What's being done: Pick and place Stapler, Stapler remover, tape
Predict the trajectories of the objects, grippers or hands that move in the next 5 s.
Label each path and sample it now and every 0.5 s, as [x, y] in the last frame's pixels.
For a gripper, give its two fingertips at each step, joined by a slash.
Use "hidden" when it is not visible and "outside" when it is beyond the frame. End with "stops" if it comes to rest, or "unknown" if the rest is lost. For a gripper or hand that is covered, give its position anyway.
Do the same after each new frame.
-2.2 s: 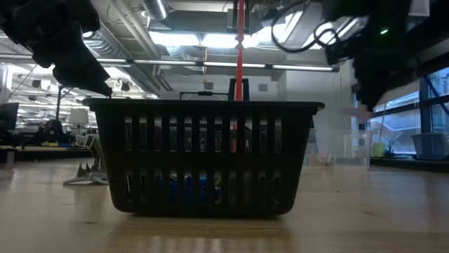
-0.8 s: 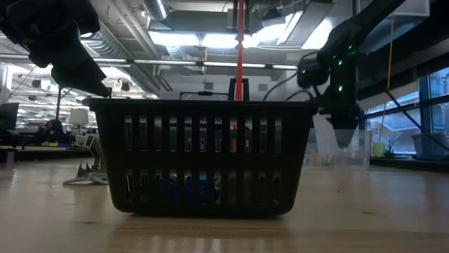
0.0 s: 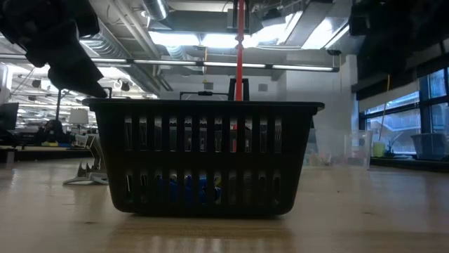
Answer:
robot's left gripper: [106, 97]/[102, 82] [86, 103]/[77, 80] [5, 130]/outside outside outside outside outside [48, 174]/outside [23, 192]/outside [7, 190]/outside outside
robot's right gripper: [360, 50]/[362, 69] outside outside outside outside outside outside stops

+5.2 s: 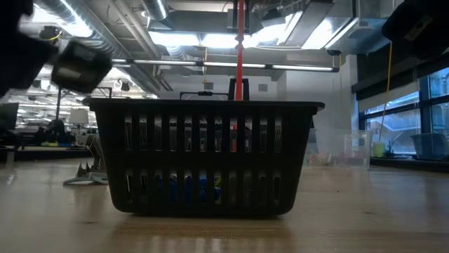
black basket with red handle: [203, 153] [203, 153] [203, 153] [206, 155] [227, 154] stops
blue plastic item: hidden [214, 68] [227, 98] [246, 186] [251, 184] stops
robot's left gripper: outside [209, 50]/[203, 47] [225, 113]/[218, 112] [248, 176]/[232, 181] [231, 100]/[207, 91] outside [118, 11]/outside [120, 18]/[110, 1] [120, 19]/[109, 2] [118, 24]/[109, 6] [127, 28]/[122, 12]
robot's right gripper: outside outside outside outside outside outside outside outside outside outside/[448, 171] outside/[324, 4]

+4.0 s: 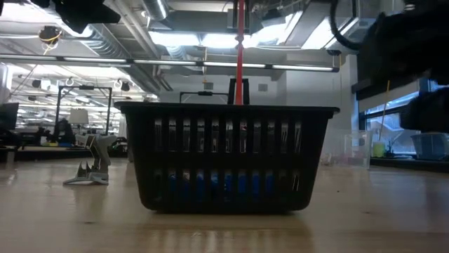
robot's left gripper: [120, 19]/[109, 2] [118, 24]/[109, 6] [127, 28]/[122, 12] outside outside outside outside outside outside outside outside
robot's right gripper: outside outside/[448, 171] outside/[324, 4] outside outside outside outside outside outside outside outside

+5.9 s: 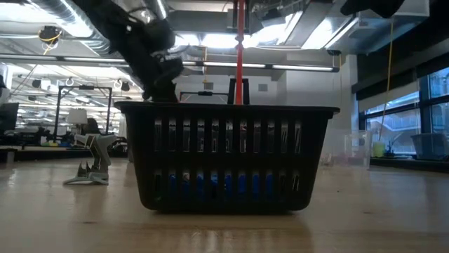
robot's left gripper: [179, 115]/[180, 114] [185, 146]/[186, 146] [167, 131]/[173, 129] [152, 65]/[153, 50] [70, 50]/[52, 10] outside outside outside outside outside outside
robot's right gripper: outside/[342, 0] outside/[339, 5] outside/[340, 7] outside/[359, 7] outside/[357, 6] outside/[354, 6] stops

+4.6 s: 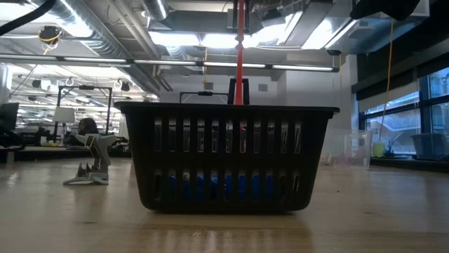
black staple remover: hidden hidden hidden hidden hidden [242, 6] [246, 12] [249, 19] [249, 21] [257, 27] [341, 61]
robot's left gripper: outside outside outside outside outside outside [264, 3]/[264, 1] [264, 7]/[263, 6] [263, 12]/[262, 9] [263, 24]/[261, 16] [263, 26]/[264, 15]
robot's right gripper: outside/[353, 4] outside/[353, 4] outside/[353, 4] outside outside outside outside/[262, 18] [256, 4]/[256, 15] [256, 10]/[256, 11] [269, 19]/[269, 19] [364, 65]/[364, 65]

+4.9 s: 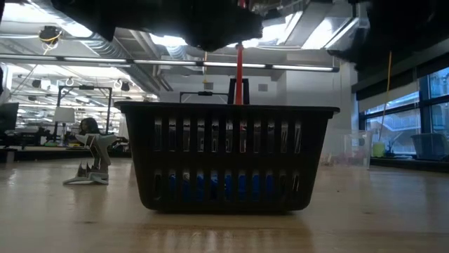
black staple remover: [344, 56] [328, 85] [309, 110] hidden hidden hidden hidden hidden hidden hidden hidden
robot's left gripper: [262, 33]/[262, 23] [264, 16]/[266, 1] [264, 17]/[266, 1] [264, 18]/[265, 4] [263, 23]/[264, 11] stops
robot's right gripper: [355, 60]/[355, 60] [335, 88]/[335, 88] [310, 119]/[310, 119] [303, 139]/[303, 139] [309, 123]/[311, 125] [384, 0]/[383, 14] outside outside outside outside outside

